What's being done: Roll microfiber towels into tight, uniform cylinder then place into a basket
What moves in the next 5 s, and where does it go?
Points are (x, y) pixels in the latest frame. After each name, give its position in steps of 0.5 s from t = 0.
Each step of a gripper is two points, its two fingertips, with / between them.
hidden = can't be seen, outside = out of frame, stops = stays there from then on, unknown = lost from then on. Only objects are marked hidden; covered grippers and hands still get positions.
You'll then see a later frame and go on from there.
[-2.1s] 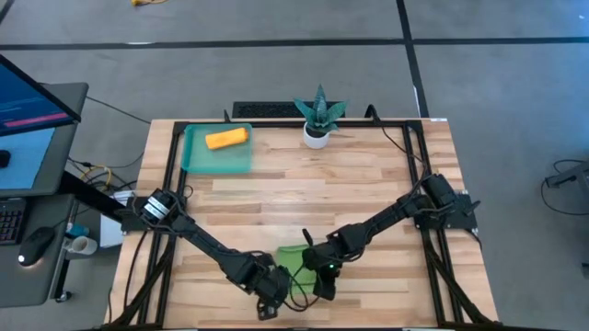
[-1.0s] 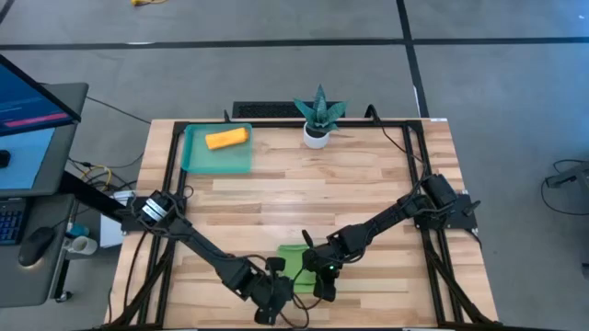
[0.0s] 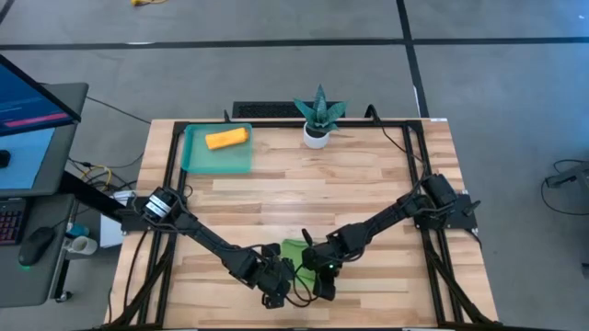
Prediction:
robot's right gripper: (320, 292)/(321, 287) (324, 290)/(325, 279) (322, 302)/(319, 288) (314, 297)/(313, 290) (313, 280)/(313, 279) (313, 271)/(313, 271) stops

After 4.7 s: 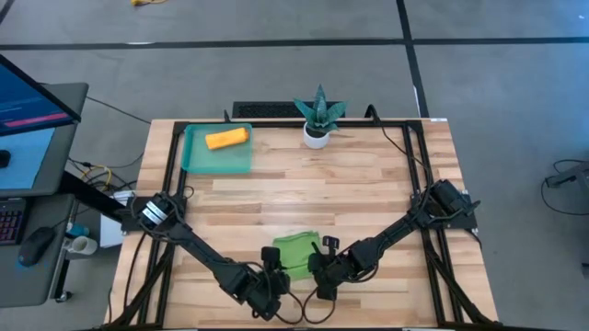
green microfiber towel: (298, 257) (298, 257) (298, 257) (300, 259) (300, 263) (301, 267) (302, 271) stops
robot's left gripper: (288, 269)/(287, 281) (286, 267)/(285, 279) (287, 272)/(286, 285) (284, 263)/(285, 275) (285, 282)/(285, 284) (285, 286)/(285, 288) stops
robot's right gripper: (317, 270)/(317, 269) (317, 270)/(317, 269) (317, 270)/(317, 269) (317, 271)/(317, 270) (321, 295)/(321, 293) (321, 302)/(320, 294) (329, 294)/(328, 286) (322, 299)/(320, 289) (320, 299)/(317, 287) (319, 298)/(316, 287) (320, 291)/(320, 290)

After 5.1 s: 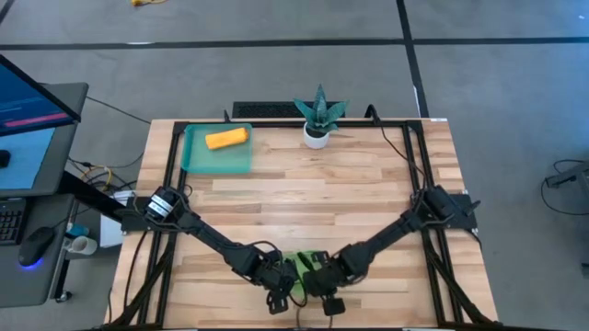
green microfiber towel: (301, 274) (300, 288) (297, 287) (300, 293) (298, 293) (299, 294) (298, 292) (296, 288) stops
robot's left gripper: (285, 290)/(285, 291) (278, 306)/(278, 307) (275, 307)/(275, 308) (277, 308)/(278, 309) (278, 305)/(278, 308) (272, 303)/(272, 310) (279, 319)/(277, 325) (281, 299)/(280, 303) (283, 301)/(282, 305) (279, 289)/(279, 292) (279, 290)/(279, 294)
robot's right gripper: (321, 292)/(321, 291) (324, 312)/(324, 311) (315, 297)/(315, 296) (325, 316)/(325, 315) (323, 312)/(323, 311) (324, 312)/(324, 311) (315, 305)/(315, 305) (314, 304)/(314, 303) (315, 304)/(315, 304) (314, 305)/(314, 303) (315, 304)/(316, 297)

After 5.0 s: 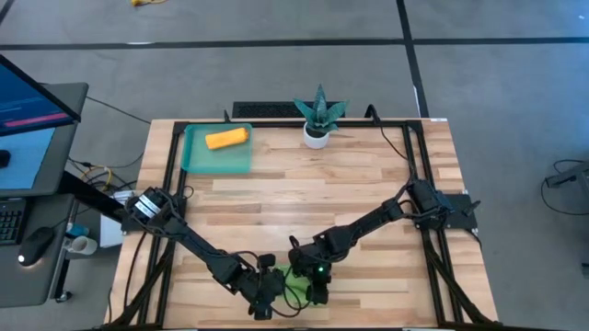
green microfiber towel: (294, 287) (299, 284) (298, 284) (297, 282) (296, 280) (296, 279) (296, 279) (298, 277) stops
robot's left gripper: (279, 290)/(279, 294) (279, 291)/(279, 294) (278, 291)/(279, 294) (278, 291)/(279, 294) (282, 289)/(283, 293) (291, 287)/(291, 291) (289, 287)/(289, 290) (283, 286)/(284, 289) stops
robot's right gripper: (315, 304)/(316, 297) (329, 294)/(326, 283) (319, 312)/(315, 304) (311, 290)/(311, 289) (314, 284)/(314, 283) (313, 282)/(313, 281) (314, 282)/(314, 281) (313, 283)/(314, 279) (322, 281)/(321, 277) (317, 300)/(314, 293) (317, 294)/(312, 280)

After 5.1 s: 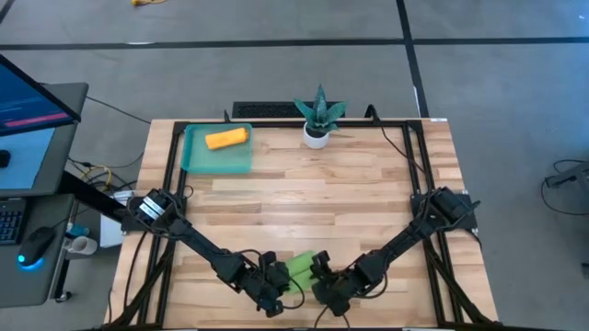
green microfiber towel: (297, 273) (297, 274) (297, 274) (297, 274) (297, 275) (296, 274) (296, 274) (296, 275) (297, 279) (298, 283) (298, 286)
robot's left gripper: (284, 285)/(284, 288) (284, 285)/(284, 288) (284, 285)/(284, 288) (284, 285)/(284, 289) (280, 289)/(279, 293) (283, 287)/(283, 291) (286, 285)/(284, 300) (279, 274)/(279, 285) (277, 297)/(277, 299) stops
robot's right gripper: (316, 291)/(311, 278) (319, 297)/(313, 285) (314, 289)/(310, 277) (315, 287)/(312, 275) (312, 278)/(312, 274) (311, 279)/(310, 275) (310, 278)/(310, 275) (311, 280)/(311, 276) (323, 304)/(322, 300) (320, 299)/(320, 297) (317, 287)/(318, 285)

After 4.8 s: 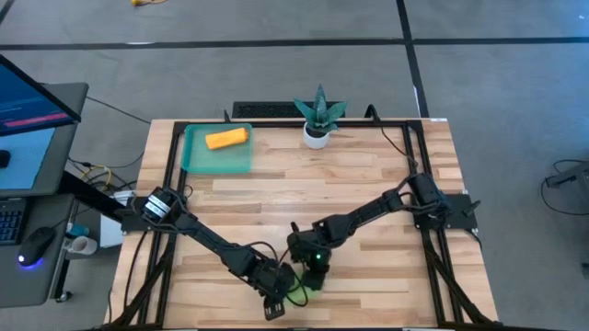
robot's left gripper: (275, 303)/(275, 305) (277, 296)/(278, 299) (275, 291)/(276, 300) (270, 298)/(270, 308) (287, 299)/(286, 309) (281, 283)/(282, 292) (275, 281)/(276, 289) stops
robot's right gripper: (316, 292)/(316, 289) (315, 287)/(317, 285) (314, 285)/(315, 283) (313, 284)/(315, 282) (313, 285)/(314, 283) (312, 285)/(313, 283) (310, 285)/(313, 281) (312, 281)/(315, 272) (312, 286)/(309, 272) (303, 281)/(303, 280) (308, 279)/(308, 278)

